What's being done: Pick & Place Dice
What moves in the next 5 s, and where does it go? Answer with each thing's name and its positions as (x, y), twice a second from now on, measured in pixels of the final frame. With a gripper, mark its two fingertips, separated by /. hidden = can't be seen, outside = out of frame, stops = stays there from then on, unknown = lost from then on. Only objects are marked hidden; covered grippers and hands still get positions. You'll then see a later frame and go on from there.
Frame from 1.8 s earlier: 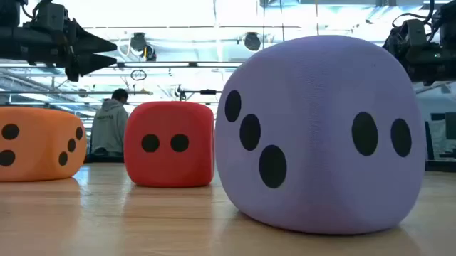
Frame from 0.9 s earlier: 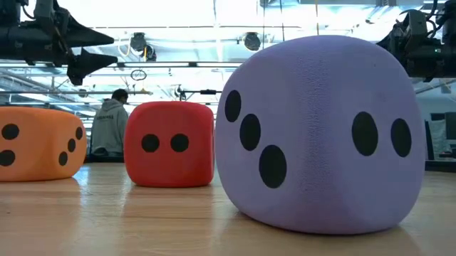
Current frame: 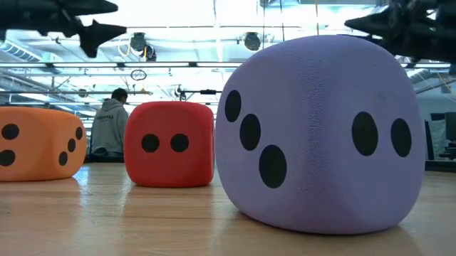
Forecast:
large red foam die: (170, 144) (170, 144) (170, 144) (170, 144) (170, 144) (170, 144) (169, 143) (167, 143) (168, 143) (169, 144) (178, 137)
robot's left gripper: (130, 28)/(122, 8) (153, 24)/(142, 4) (130, 11)/outside (135, 23)/(109, 2) (142, 16)/outside (151, 77)/(119, 62) (154, 122)/(121, 111) (163, 126)/(131, 113) (159, 141)/(130, 133) (168, 146)/(136, 137) (190, 122)/(160, 108)
robot's right gripper: (340, 33)/(334, 46) (315, 8)/(306, 24) outside/(297, 5) outside outside (206, 26)/(215, 53) (205, 54)/(217, 81) (207, 128)/(220, 145) (176, 130)/(192, 147) (187, 143)/(203, 156) (189, 148)/(204, 158)

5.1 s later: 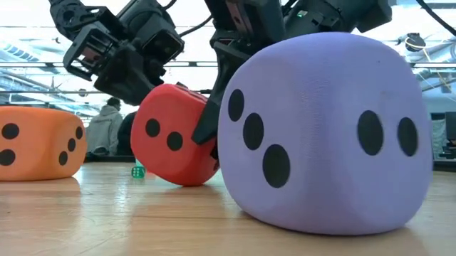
large red foam die: (180, 135) (185, 119) (196, 81) (204, 68) (215, 52) (216, 63) (206, 97) (197, 131) (193, 147) stops
robot's left gripper: (190, 120)/(161, 106) (181, 128)/(150, 113) (187, 98)/(161, 85) (196, 92)/(178, 80) (210, 81)/(199, 72) (210, 69)/(204, 61) (203, 75)/(201, 69) (203, 94)/(201, 88) (202, 95)/(199, 89) (193, 61)/(182, 49) (173, 56)/(161, 41)
robot's right gripper: (189, 147)/(205, 157) (203, 107)/(217, 120) (208, 66)/(219, 78) (210, 51)/(219, 61) (212, 50)/(220, 57) (217, 57)/(225, 63) (217, 69)/(224, 74) (209, 93)/(216, 97) (212, 77)/(218, 81) (239, 47)/(243, 54) (273, 4)/(273, 17)

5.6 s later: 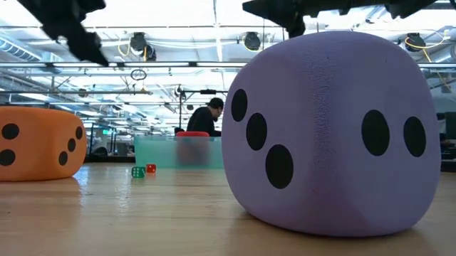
large orange foam die: (33, 144) (33, 144) (34, 144) (55, 144) (130, 146) (130, 146) (138, 146) (152, 146) (174, 146) (179, 146) (181, 144)
small green die: (138, 172) (138, 172) (138, 172) (144, 172) (170, 171) (170, 171) (177, 171) (186, 171) hidden hidden hidden
robot's left gripper: (106, 67)/(95, 52) (9, 92)/outside outside (25, 160)/(8, 160) (93, 161)/(83, 160) (99, 136)/(92, 139) (116, 141)/(102, 137) (133, 141)/(118, 135) (156, 141)/(139, 131) (160, 138)/(144, 128) (155, 142)/(139, 131)
robot's right gripper: outside/(242, 15) outside/(218, 15) outside/(215, 7) outside/(216, 1) outside/(220, 14) (223, 13)/(224, 33) (225, 7)/(224, 29) (231, 45)/(231, 63) (224, 89)/(227, 102) (232, 111)/(236, 120) (222, 128)/(227, 136)

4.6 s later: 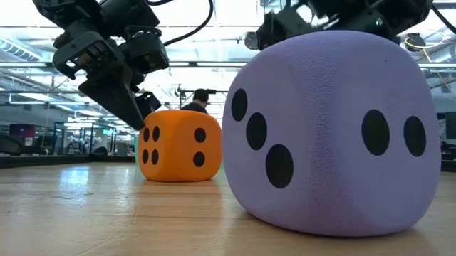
large orange foam die: (180, 146) (181, 144) (182, 142) (184, 138) (189, 116) (197, 76) (200, 68) (206, 75) (210, 100) (214, 109) (217, 111)
robot's left gripper: (159, 139)/(143, 128) (156, 142)/(140, 132) (161, 171)/(146, 164) (174, 163)/(160, 155) (182, 141)/(170, 132) (190, 100)/(181, 89) (194, 89)/(189, 82) (196, 91)/(197, 86) (201, 119)/(203, 115) (204, 119)/(207, 114) (208, 114)/(211, 109)
robot's right gripper: (231, 121)/(235, 129) (222, 130)/(228, 137) (216, 143)/(222, 150) (209, 132)/(215, 140) (215, 111)/(220, 120) (217, 73)/(222, 83) (213, 63)/(219, 72) (216, 69)/(222, 75) (216, 97)/(223, 101) (224, 116)/(231, 119) (228, 121)/(234, 124)

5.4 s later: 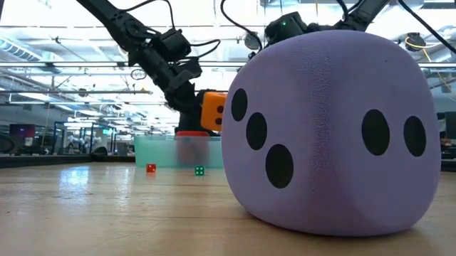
large orange foam die: (220, 112) (220, 112) (220, 114) (222, 119) (224, 121) (226, 122) (228, 130) stops
robot's left gripper: (203, 119)/(206, 115) (203, 119)/(206, 116) (201, 120)/(205, 117) (195, 125)/(198, 122) (184, 112)/(186, 109) (174, 104)/(175, 100) (170, 106)/(170, 101) (172, 92)/(164, 78) (163, 59)/(146, 36) (163, 50)/(136, 9) (169, 104)/(123, 61)
robot's right gripper: (227, 114)/(234, 117) (229, 116)/(235, 119) (232, 118)/(238, 121) (238, 118)/(244, 120) (239, 117)/(245, 119) (243, 121)/(249, 122) (249, 92)/(254, 95) (247, 68)/(248, 76) (266, 43)/(262, 58) outside outside

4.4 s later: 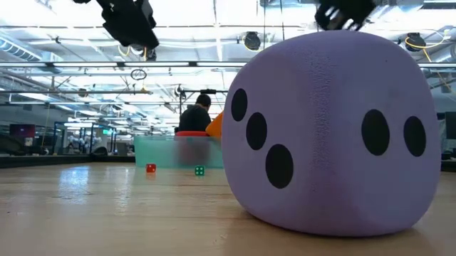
large purple foam die: (331, 134) (331, 134) (331, 134) (318, 134) (302, 134) (286, 134) (279, 133) (275, 129) (283, 107) (291, 85) (272, 50)
robot's left gripper: (158, 44)/(134, 6) (164, 104)/(122, 63) (180, 115)/(133, 71) (199, 112)/(163, 73) (210, 134)/(188, 110) (195, 181)/(167, 158) (190, 140)/(147, 73) (208, 155)/(183, 110) (238, 127)/(220, 79) (251, 110)/(236, 62) (249, 73)/(237, 32)
robot's right gripper: outside/(319, 10) outside outside outside (438, 145)/(416, 184) (380, 138)/(368, 173) (377, 143)/(364, 175) (356, 136)/(346, 167) (345, 136)/(337, 165) (338, 98)/(328, 131) (309, 70)/(305, 96)

